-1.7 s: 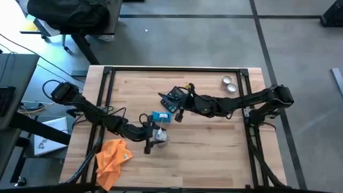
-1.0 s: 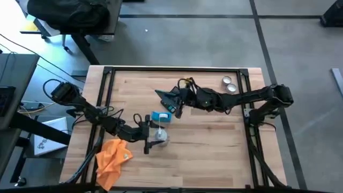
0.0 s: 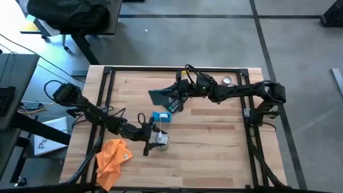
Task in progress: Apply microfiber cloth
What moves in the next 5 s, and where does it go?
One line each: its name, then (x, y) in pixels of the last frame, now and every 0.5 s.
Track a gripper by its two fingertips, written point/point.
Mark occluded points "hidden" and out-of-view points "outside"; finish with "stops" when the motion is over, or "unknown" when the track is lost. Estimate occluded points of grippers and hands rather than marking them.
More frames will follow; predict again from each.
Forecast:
white spray bottle: (162, 140) (161, 143) (162, 143) (161, 143) (161, 143) (161, 144) (161, 145) (159, 147) (157, 147) stops
dark teal tablet: (161, 98) (161, 98) (161, 100) (160, 100) (160, 101) (159, 101) (159, 107) (160, 106) (161, 106) stops
left gripper: (166, 145)/(167, 133) (165, 146)/(167, 135) (165, 146)/(167, 135) (165, 146)/(167, 136) (165, 146)/(167, 136) (165, 147)/(167, 137) (164, 149)/(167, 138) (162, 150)/(165, 140) (158, 151)/(162, 140) (159, 152)/(162, 142) (159, 153)/(162, 143)
right gripper: (160, 94)/(160, 91) (160, 93)/(160, 90) (160, 94)/(160, 91) (159, 93)/(159, 91) (158, 94)/(158, 91) (158, 95)/(158, 93) (159, 102)/(158, 99) (159, 101)/(159, 98) (160, 101)/(160, 98) (160, 103)/(160, 101) (161, 104)/(161, 101)

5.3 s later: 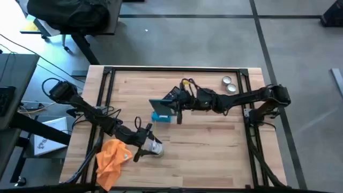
white spray bottle: (156, 148) (152, 146) (151, 144) stops
dark teal tablet: (163, 108) (172, 109) (175, 126) (175, 131) (173, 139) (172, 141) (172, 141) (170, 142) (168, 145) (168, 145) (167, 142)
left gripper: (158, 154)/(162, 143) (155, 151)/(158, 140) (156, 147)/(158, 136) (155, 149)/(157, 137) (150, 151)/(153, 139) (150, 144)/(152, 133) (150, 135)/(151, 124) (151, 127)/(150, 117) (156, 123)/(153, 112) (148, 110)/(145, 100) (143, 122)/(140, 112)
right gripper: (161, 104)/(161, 101) (170, 106)/(170, 103) (173, 124)/(173, 121) (173, 131)/(172, 128) (170, 140)/(169, 137) (169, 142)/(169, 139) (168, 142)/(168, 140) (167, 142)/(167, 140) (165, 146)/(165, 144) (165, 147)/(165, 144) (164, 143)/(164, 140)

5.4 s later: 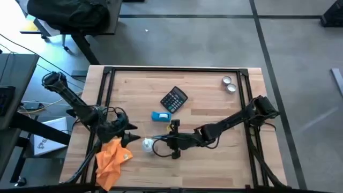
white spray bottle: (150, 146) (154, 152) (153, 153) (154, 154) (158, 156) stops
dark teal tablet: (166, 138) (168, 143) (170, 144) (170, 147) (175, 147) (188, 146) (198, 144) (202, 141) (200, 138) (197, 136) (193, 134)
left gripper: (141, 137)/(138, 128) (151, 137)/(147, 127) (142, 150)/(141, 140) (146, 152)/(144, 141) (149, 139)/(146, 129) (147, 135)/(145, 124) (148, 134)/(145, 123) (148, 148)/(151, 134) (157, 154)/(157, 139) (161, 152)/(158, 140) (161, 150)/(156, 141)
right gripper: (162, 139)/(162, 137) (164, 145)/(164, 142) (167, 145)/(168, 143) (167, 148)/(167, 146) (172, 148)/(173, 145) (185, 146)/(185, 144) (195, 144)/(196, 141) (198, 140)/(199, 138) (197, 137)/(198, 135) (194, 135)/(196, 133) (190, 133)/(192, 130)

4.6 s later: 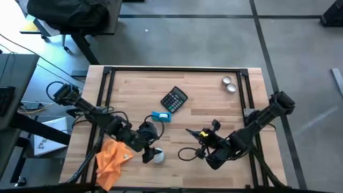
dark teal tablet: (197, 136) (192, 134) (190, 132) (189, 130) (189, 129) (188, 129) (186, 129) (184, 128) stops
right gripper: (193, 135)/(195, 132) (189, 132)/(191, 130) (187, 130)/(189, 128) (186, 127)/(188, 125) (185, 126)/(188, 124) (184, 126)/(186, 124) (182, 127)/(184, 124) (180, 127)/(183, 125) stops

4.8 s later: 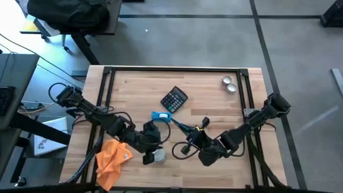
dark teal tablet: (183, 128) (183, 128) (182, 129) (184, 129) (186, 130) (188, 131) (188, 131) (187, 131) (186, 131) (186, 133) (185, 137)
right gripper: (180, 127)/(182, 125) (180, 127)/(182, 125) (179, 127)/(181, 125) (181, 128)/(183, 126) (183, 129)/(186, 127) (185, 129)/(187, 127) (185, 129)/(187, 127) (184, 129)/(186, 127) (184, 128)/(186, 126) (183, 129)/(185, 127) (182, 133)/(184, 131)

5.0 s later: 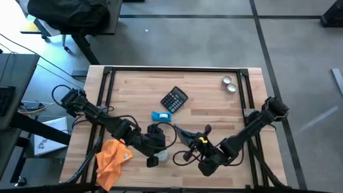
dark teal tablet: (185, 137) (189, 132) (191, 133) (195, 133) (201, 125) (195, 130) (187, 149) (196, 134) (206, 131) (211, 131) (214, 130)
left gripper: (166, 148)/(163, 144) (166, 148)/(163, 144) (166, 148)/(163, 144) (166, 148)/(163, 144) (166, 148)/(163, 144) (166, 148)/(163, 144) (166, 148)/(163, 144) (166, 148)/(163, 144) (164, 142)/(163, 140) (158, 139)/(157, 138) (150, 139)/(149, 137)
right gripper: (182, 133)/(184, 131) (187, 129)/(189, 127) (189, 131)/(191, 129) (191, 134)/(193, 132) (195, 136)/(196, 137) (190, 141)/(192, 140) (183, 161)/(185, 161) (187, 146)/(188, 145) (201, 138)/(202, 137) (209, 134)/(210, 133) (212, 129)/(214, 128)

